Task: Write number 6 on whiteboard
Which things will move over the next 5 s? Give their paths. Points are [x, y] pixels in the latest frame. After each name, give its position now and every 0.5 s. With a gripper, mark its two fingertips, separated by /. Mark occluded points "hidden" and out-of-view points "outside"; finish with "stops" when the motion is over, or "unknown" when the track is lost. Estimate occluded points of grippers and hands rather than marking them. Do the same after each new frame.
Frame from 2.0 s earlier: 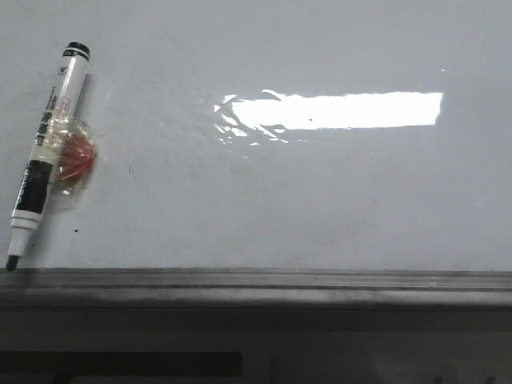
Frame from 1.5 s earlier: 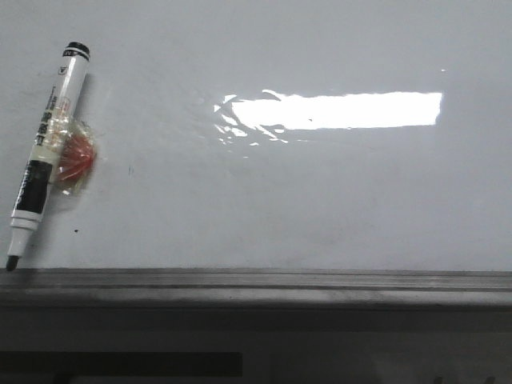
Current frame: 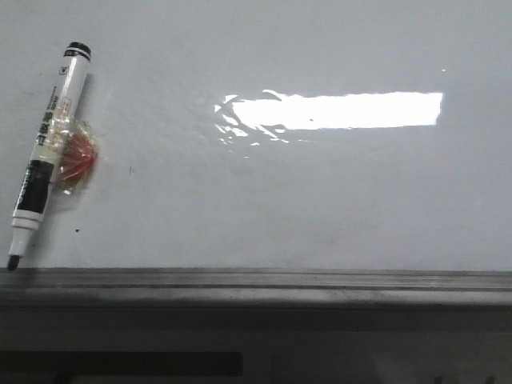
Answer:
black whiteboard marker with taped red magnet: [50, 154] [50, 154] [50, 154] [51, 154] [57, 154] [70, 152] [104, 134] [131, 131] [125, 106] [124, 108] [136, 100]
left gripper: outside outside [19, 160]/[0, 184] [67, 194]/[22, 199] [83, 196]/[46, 197] [76, 201]/[60, 196] [104, 192]/[88, 179] [124, 205]/[104, 177] [121, 185]/[100, 150] [120, 186]/[100, 151] [97, 156]/[81, 147]
right gripper: outside outside outside outside outside outside outside [307, 5]/[368, 63] [148, 27]/[244, 45] [105, 41]/[184, 59] [125, 35]/[179, 45]

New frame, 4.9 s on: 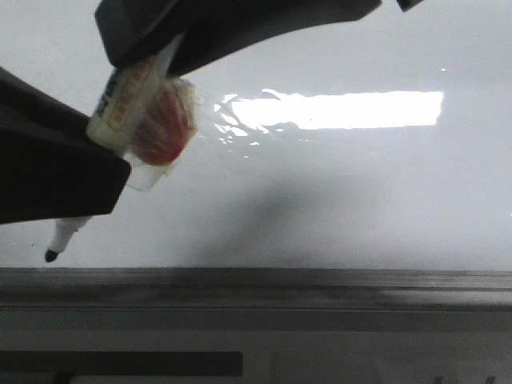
black whiteboard marker with taped red magnet: [124, 112] [186, 50] [244, 10] [244, 140] [221, 92] [183, 39] [128, 56] [109, 73] [89, 105] [83, 134] [92, 131]
left gripper: [121, 189]/[101, 154] [0, 24]/[0, 120] outside outside outside outside [156, 157]/[108, 115] [134, 155]/[98, 127] [112, 168]/[84, 157] [110, 183]/[78, 188] [119, 157]/[71, 174]
right gripper: [110, 44]/[166, 56] [186, 0]/[227, 2] outside [244, 90]/[274, 98] [222, 54]/[256, 62] outside outside outside [152, 0]/[226, 7] [152, 0]/[228, 12] [149, 0]/[223, 8]

